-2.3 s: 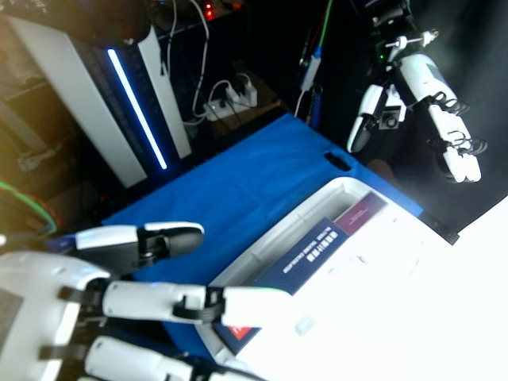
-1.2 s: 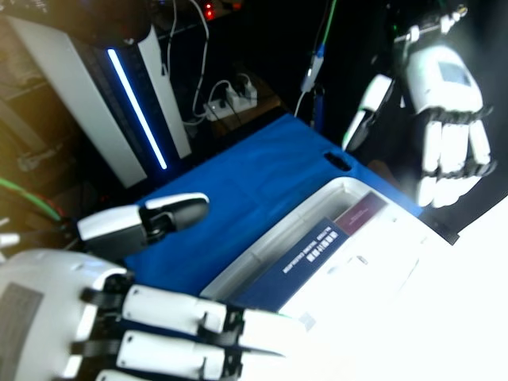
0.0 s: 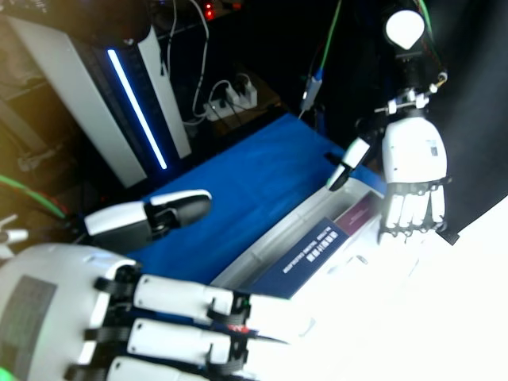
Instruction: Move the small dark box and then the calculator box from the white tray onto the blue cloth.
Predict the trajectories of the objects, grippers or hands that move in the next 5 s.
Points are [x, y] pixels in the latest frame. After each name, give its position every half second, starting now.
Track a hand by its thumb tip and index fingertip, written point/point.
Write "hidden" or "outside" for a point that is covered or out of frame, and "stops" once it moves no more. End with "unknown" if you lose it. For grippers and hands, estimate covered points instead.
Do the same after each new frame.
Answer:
small maroon and grey box: [360, 222] [360, 222] [360, 222] [358, 222] [354, 217] [345, 194] [335, 171] [299, 153] [278, 145] [266, 150] [261, 154]
left robot hand: [210, 202]/[311, 321] [210, 196]/[311, 303] [210, 189]/[312, 285] [211, 185]/[312, 274] [211, 183]/[312, 270] [209, 181]/[311, 270] [208, 179]/[310, 270] [208, 179]/[310, 269] [210, 180]/[310, 268] [209, 176]/[310, 265] [209, 174]/[310, 265]
right robot hand: [330, 189]/[384, 248] [338, 194]/[380, 240] [346, 199]/[375, 232] [340, 201]/[368, 236] [329, 198]/[361, 240] [333, 175]/[358, 213] [337, 152]/[356, 187] [308, 133]/[316, 167] [285, 127]/[288, 160] [272, 133]/[274, 165] [266, 135]/[267, 172]

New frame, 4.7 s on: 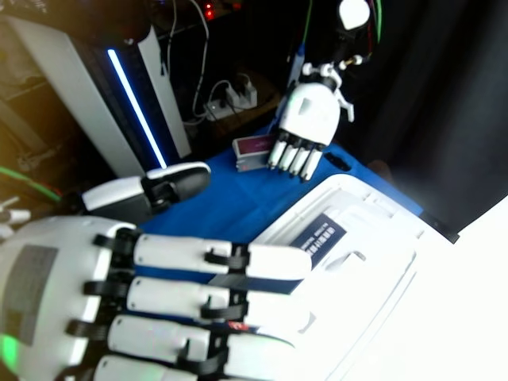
navy and white calculator box: [287, 287] [287, 287] [287, 287] [287, 287] [287, 287] [287, 287] [286, 287] [275, 272] [257, 236] [225, 204] [214, 187]
left robot hand: [209, 175]/[310, 264] [210, 175]/[312, 265] [220, 185]/[326, 267] [239, 195]/[355, 269] [259, 211]/[378, 281] [268, 236]/[372, 302] [262, 262]/[345, 309] [246, 258]/[312, 283] [228, 222]/[303, 237] [198, 186]/[268, 191] [189, 170]/[256, 167]
right robot hand: [269, 135]/[271, 167] [265, 134]/[267, 174] [266, 129]/[281, 180] [292, 143]/[331, 199] [332, 159]/[410, 212] [351, 159]/[454, 210] [352, 155]/[462, 208] [355, 155]/[468, 206] [357, 161]/[466, 206] [357, 164]/[457, 207] [346, 166]/[446, 214]

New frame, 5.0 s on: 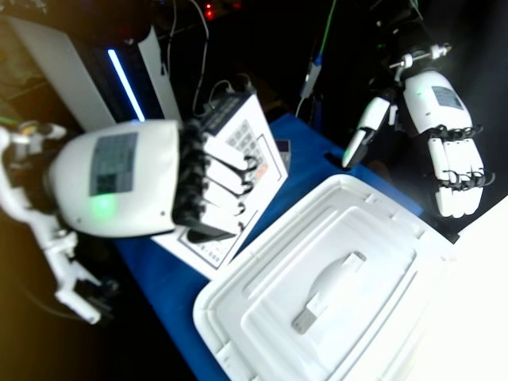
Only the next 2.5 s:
navy and white calculator box: [214, 186] [207, 194] [206, 205] [209, 205] [216, 204] [216, 204]
left robot hand: [189, 168]/[256, 164] [185, 179]/[244, 182] [186, 189]/[241, 191] [187, 187]/[248, 191] [192, 179]/[274, 177] [200, 171]/[287, 156]
right robot hand: [345, 167]/[445, 214] [343, 169]/[436, 218] [339, 172]/[427, 222] [336, 173]/[423, 224] [336, 174]/[419, 224] [335, 173]/[418, 224]

